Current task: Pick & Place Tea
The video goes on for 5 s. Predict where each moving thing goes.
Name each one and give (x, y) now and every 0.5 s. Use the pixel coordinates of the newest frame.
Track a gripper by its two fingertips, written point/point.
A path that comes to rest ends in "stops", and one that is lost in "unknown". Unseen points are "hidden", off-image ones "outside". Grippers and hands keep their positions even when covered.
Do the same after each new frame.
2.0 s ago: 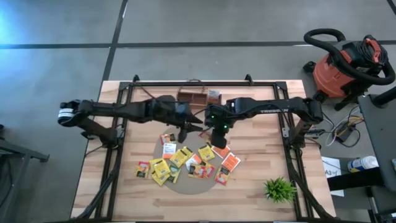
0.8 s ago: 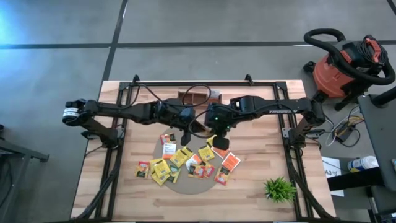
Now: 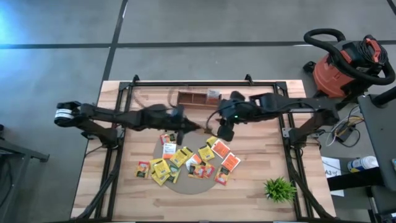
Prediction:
red and yellow tea bag: (205, 130) (191, 116) (193, 118) (194, 116) (196, 117) (198, 117) (198, 125) (196, 139) (196, 139) (195, 140) (194, 142)
robot's left gripper: (200, 125)/(200, 125) (185, 114)/(185, 114) (188, 116)/(188, 116) (188, 113)/(188, 113) (192, 114)/(192, 114) (193, 113)/(193, 113) (193, 113)/(194, 115) (190, 119)/(190, 120) (190, 125)/(192, 128) (191, 133)/(192, 137) (190, 135)/(191, 138)
robot's right gripper: (217, 120)/(219, 114) (203, 115)/(205, 109) (200, 117)/(201, 111) (207, 116)/(209, 110) (200, 118)/(202, 112) (202, 116)/(202, 115) (207, 110)/(207, 110) (214, 117)/(214, 116) (206, 133)/(210, 130) (201, 143)/(205, 141) (196, 151)/(199, 149)

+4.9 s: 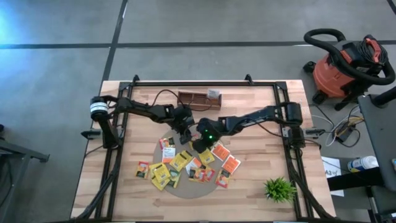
red and yellow tea bag: (194, 142) (195, 142) (195, 141) (196, 141) (196, 139) (192, 119) (189, 103) (187, 104) (187, 105) (189, 105) (191, 104)
robot's left gripper: (190, 134)/(191, 137) (187, 135)/(188, 138) (191, 137)/(192, 140) (191, 140)/(192, 141) (191, 139)/(191, 139) (186, 120)/(186, 120) (179, 105)/(179, 105) (182, 107)/(182, 107) (182, 107)/(182, 107) (182, 106)/(182, 106) (185, 107)/(185, 107)
robot's right gripper: (195, 150)/(198, 148) (198, 151)/(201, 149) (197, 150)/(200, 148) (197, 148)/(200, 146) (196, 147)/(199, 145) (200, 127)/(203, 125) (197, 106)/(200, 105) (194, 107)/(197, 107) stops

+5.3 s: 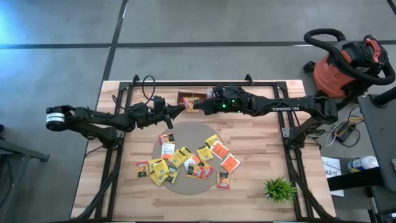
red and yellow tea bag: (191, 104) (192, 104) (200, 100) (202, 94) (201, 94) (201, 94) stops
robot's left gripper: (185, 107)/(185, 107) (184, 106)/(185, 107) (178, 110)/(180, 114) (169, 114)/(171, 118) (164, 110)/(167, 114) (163, 110)/(167, 113) (162, 108)/(166, 110) (162, 107)/(165, 110) (162, 107)/(165, 110) (161, 108)/(165, 111) (159, 124)/(162, 127)
robot's right gripper: (195, 105)/(196, 105) (197, 105)/(197, 105) (206, 101)/(206, 101) (204, 95)/(204, 95) (201, 95)/(201, 95) (202, 94)/(202, 94) (202, 94)/(202, 94) (202, 95)/(202, 95) (201, 95)/(201, 93) (198, 90)/(199, 86) (188, 100)/(190, 96)

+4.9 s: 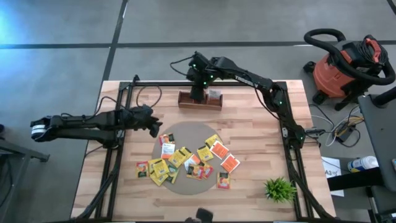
red and black tea bag: (166, 139) (166, 139) (166, 139) (175, 139) (179, 139) (179, 139) (185, 113) (196, 97) (200, 96) (200, 98) hidden
round grey mat: (188, 158) (188, 158) (188, 158) (194, 160) stops
robot's left gripper: (159, 120)/(162, 123) (158, 136)/(160, 140) (159, 137)/(162, 141) (167, 138)/(169, 141) (171, 137)/(174, 140) (170, 137)/(173, 140) (169, 137)/(172, 140) (170, 132)/(173, 136) stops
robot's right gripper: (191, 95)/(193, 91) (180, 121)/(183, 119) (177, 132)/(180, 131) (181, 136)/(185, 135) (180, 140)/(184, 139) (181, 138)/(183, 138) (183, 122)/(183, 122) (199, 89)/(199, 89) (201, 91)/(201, 91) (201, 94)/(201, 94) (203, 96)/(202, 93)

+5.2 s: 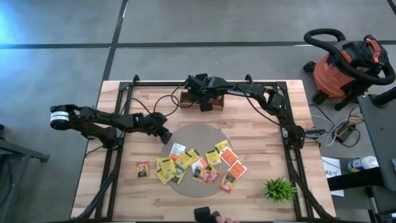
red and yellow tea bag: (142, 170) (142, 170) (142, 170) (142, 170) (142, 170) (142, 170) (143, 169) (150, 157) (161, 139) (167, 128) (166, 128)
robot's left gripper: (169, 131)/(172, 134) (167, 130)/(170, 134) (163, 128)/(166, 132) (161, 136)/(164, 139) (144, 153)/(148, 156) (137, 162)/(141, 165) (141, 167)/(145, 171) (155, 156)/(158, 159) (160, 134)/(164, 135) (169, 119)/(173, 119) (161, 126)/(165, 128)
robot's right gripper: (201, 95)/(200, 91) (194, 100)/(195, 95) (198, 133)/(199, 130) (204, 136)/(205, 133) (216, 150)/(217, 148) (212, 151)/(213, 149) (211, 144)/(212, 142) (210, 136)/(212, 135) (210, 134)/(211, 132) (195, 126)/(197, 124) (186, 133)/(188, 131)

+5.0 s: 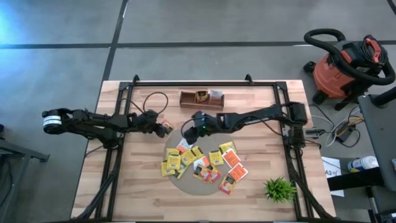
red and yellow tea bag: (166, 128) (167, 128) (168, 129) (169, 129) (171, 125) (179, 127) (184, 128) stops
robot's left gripper: (161, 126)/(165, 128) (161, 129)/(165, 130) (163, 128)/(168, 130) (165, 127)/(169, 128) (166, 129)/(170, 130) (169, 124)/(172, 125) (175, 121)/(178, 124) (178, 122)/(180, 126) (178, 122)/(180, 126) (180, 122)/(181, 127) (185, 128)/(185, 132)
robot's right gripper: (186, 133)/(188, 131) (176, 132)/(178, 131) (174, 130)/(177, 129) (174, 130)/(175, 129) (174, 125)/(174, 125) (186, 120)/(186, 120) (180, 124)/(180, 124) stops

